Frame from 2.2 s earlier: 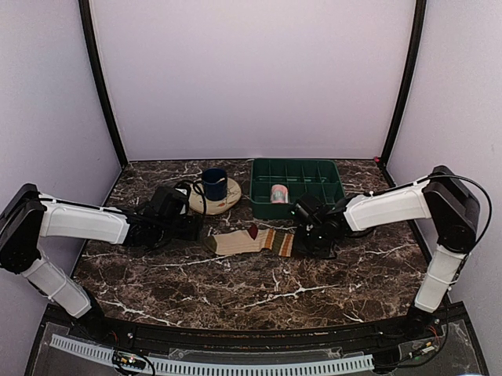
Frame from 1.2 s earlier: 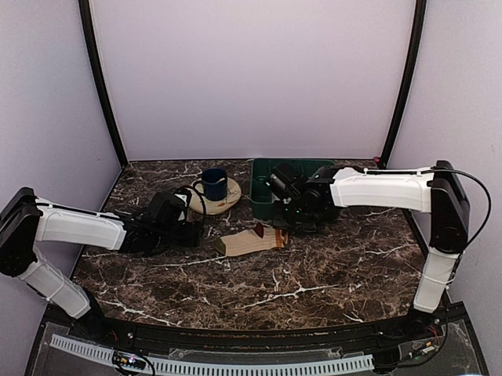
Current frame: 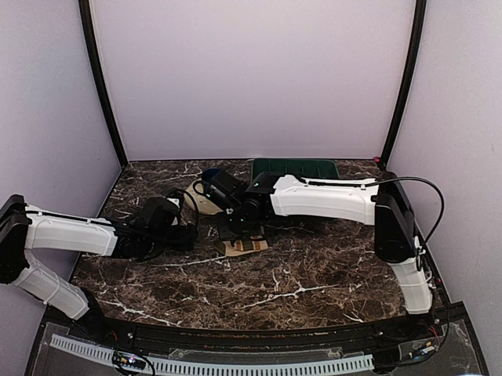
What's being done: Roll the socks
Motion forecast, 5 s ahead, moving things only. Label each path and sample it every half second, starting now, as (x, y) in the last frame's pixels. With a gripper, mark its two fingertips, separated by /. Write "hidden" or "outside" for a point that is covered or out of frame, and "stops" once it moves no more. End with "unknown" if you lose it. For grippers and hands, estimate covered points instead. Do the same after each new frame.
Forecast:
robot's left gripper: (179, 232)/(197, 233) (179, 232)/(197, 233) (179, 232)/(197, 233) (180, 232)/(199, 234) (210, 225)/(226, 230) (220, 226)/(235, 232) (220, 226)/(236, 232) (224, 231)/(238, 239) (218, 238)/(233, 245) (211, 238)/(227, 245) (209, 240)/(225, 248)
robot's right gripper: (231, 234)/(231, 234) (225, 241)/(225, 241) (220, 242)/(223, 242) (222, 243)/(230, 242) (251, 227)/(253, 228) (244, 227)/(246, 227) (254, 227)/(255, 227) (261, 230)/(262, 230) (261, 230)/(263, 230) (262, 232)/(264, 233) (261, 245)/(263, 245)

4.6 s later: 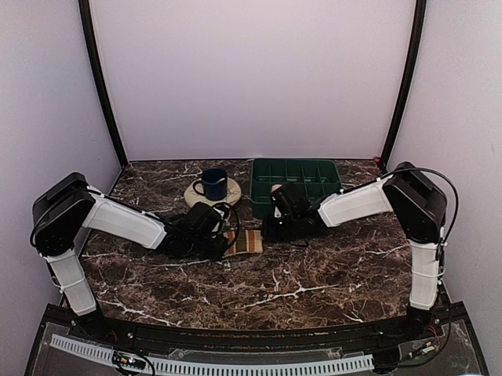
striped beige sock: (238, 242) (237, 251) (235, 261) (233, 266) (231, 268) (231, 267) (231, 266) (231, 266) (230, 267) (228, 270) (227, 271)
robot's left gripper: (210, 239)/(226, 246) (209, 238)/(226, 247) (209, 240)/(225, 249) (218, 240)/(233, 250) (225, 233)/(240, 244) (203, 230)/(219, 237) (193, 242)/(210, 246) (192, 242)/(209, 246) (189, 246)/(204, 251) (196, 259)/(210, 269) (204, 273)/(217, 288)
robot's right gripper: (262, 234)/(264, 235) (262, 251)/(264, 251) (257, 273)/(260, 272) (243, 288)/(248, 287) (243, 278)/(250, 272) (249, 285)/(256, 272) (251, 293)/(255, 279) (252, 286)/(254, 273) (249, 283)/(249, 283) (244, 291)/(244, 291) (243, 289)/(243, 289)

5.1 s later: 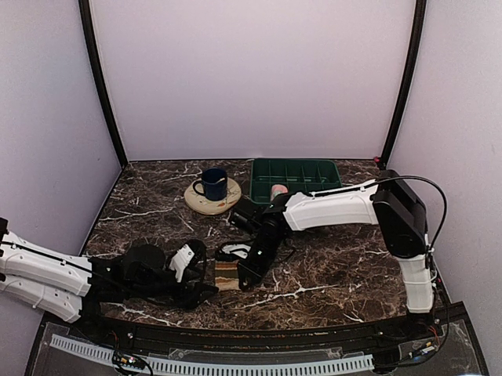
striped beige sock: (227, 270) (227, 272) (227, 273) (228, 274) (229, 274) (229, 274) (230, 276) (231, 277) (231, 279) (231, 281) (229, 283)
robot's left gripper: (205, 274)/(218, 290) (213, 275)/(226, 295) (226, 275)/(235, 296) (228, 280)/(234, 293) (230, 286)/(232, 290) (232, 289)/(232, 290) (232, 294)/(232, 295) (232, 290)/(232, 291) (232, 294)/(232, 294) (228, 293)/(228, 294) (226, 299)/(227, 300)
robot's right gripper: (242, 289)/(242, 289) (240, 291)/(240, 291) (242, 291)/(242, 291) (241, 291)/(241, 291) (241, 291)/(241, 291) (241, 291)/(242, 291) (243, 293)/(250, 288) (249, 280)/(256, 274) (258, 278)/(265, 269) (256, 287)/(262, 274) (239, 305)/(242, 291)

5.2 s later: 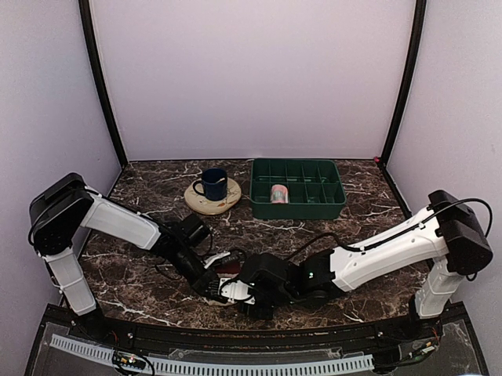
robot's left gripper: (225, 301)/(226, 301) (226, 302)/(226, 302) (225, 303)/(226, 303) (221, 285)/(225, 287) (209, 268)/(215, 271) (211, 262)/(218, 270) (221, 273)/(227, 286) (228, 286)/(232, 299) (229, 289)/(232, 300) (230, 294)/(231, 297) (232, 297)/(232, 299)
robot's right gripper: (235, 308)/(237, 293) (234, 312)/(235, 299) (235, 306)/(235, 304) (235, 303)/(235, 302) (238, 301)/(238, 301) (241, 298)/(241, 298) stops

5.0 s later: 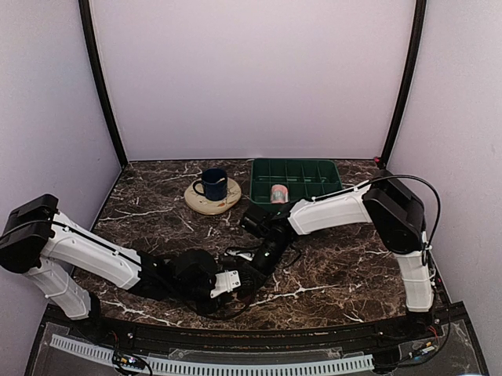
robot's left gripper: (232, 297)/(232, 299) (232, 299)/(232, 300) (228, 294)/(229, 295) (231, 295)/(231, 296) (230, 298)/(230, 299) (229, 300)/(229, 301) (229, 301)/(229, 301) (225, 296)/(227, 297) (218, 279)/(222, 282) (210, 270)/(215, 274) (219, 273)/(223, 282)
robot's right gripper: (240, 296)/(242, 295) (251, 289)/(255, 287) (256, 278)/(260, 275) (254, 291)/(258, 282) (245, 301)/(249, 287) (238, 305)/(241, 288) (240, 304)/(241, 296) (237, 301)/(238, 300) (238, 299)/(239, 298) (239, 297)/(239, 296) (241, 296)/(242, 295)

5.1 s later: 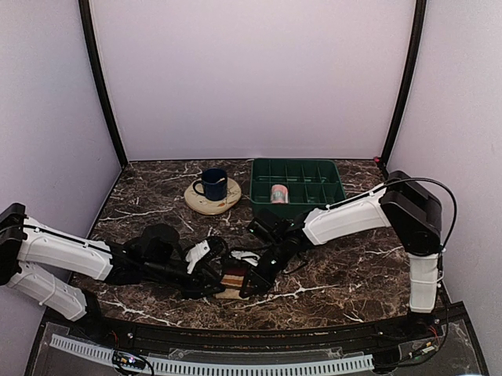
robot's left gripper: (221, 279)/(225, 289) (229, 289)/(232, 301) (228, 293)/(230, 304) (232, 300)/(232, 302) stops
robot's right gripper: (242, 296)/(242, 296) (244, 298)/(244, 298) (246, 300)/(246, 300) (247, 300)/(247, 300) (253, 298)/(255, 296) (262, 287)/(266, 285) (265, 276)/(270, 272) (256, 294)/(261, 282) (246, 304)/(249, 289) (245, 304)/(248, 289) (246, 303)/(246, 297)

